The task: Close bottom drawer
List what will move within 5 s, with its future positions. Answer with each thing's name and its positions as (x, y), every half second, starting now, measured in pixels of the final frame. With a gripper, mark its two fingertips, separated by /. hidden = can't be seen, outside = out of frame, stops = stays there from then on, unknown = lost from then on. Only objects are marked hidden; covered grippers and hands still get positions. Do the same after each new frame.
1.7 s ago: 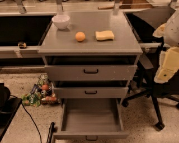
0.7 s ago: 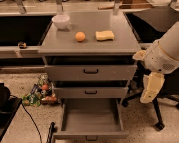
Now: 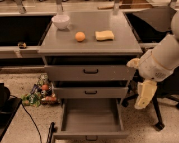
robot gripper with cream fingers: (127, 65)/(136, 108) (119, 78)/(127, 118) (110, 90)/(117, 128) (104, 100)/(112, 136) (105, 104)/(113, 137) (103, 109)/(112, 139) (101, 113)/(111, 141) (100, 115)/(110, 142) (100, 121)/(107, 141) (102, 130)/(105, 138) (104, 136)/(105, 138)

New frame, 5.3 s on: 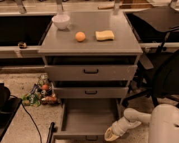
gray drawer with black handle: (91, 118) (91, 118) (91, 118) (91, 118) (91, 118) (91, 117) (91, 114) (91, 109) (91, 106) stops
robot gripper with cream fingers: (105, 138)/(106, 140) (106, 142)/(107, 142) (108, 142)/(109, 142) (109, 142)/(110, 142) (110, 142)/(111, 142) (109, 137)/(117, 142) (109, 132)/(120, 142) (110, 125)/(121, 142) (111, 122)/(120, 142) (111, 123)/(117, 139) (113, 124)/(114, 128)

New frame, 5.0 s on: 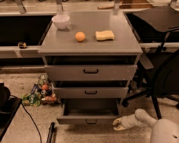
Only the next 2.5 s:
gray drawer with black handle: (91, 106) (91, 104) (91, 103) (91, 101) (91, 98) (91, 96)
robot gripper with cream fingers: (113, 124)/(114, 128) (114, 123)/(115, 125) (114, 121)/(115, 123) (115, 117)/(116, 122) (116, 111)/(117, 123) (116, 106)/(117, 124)

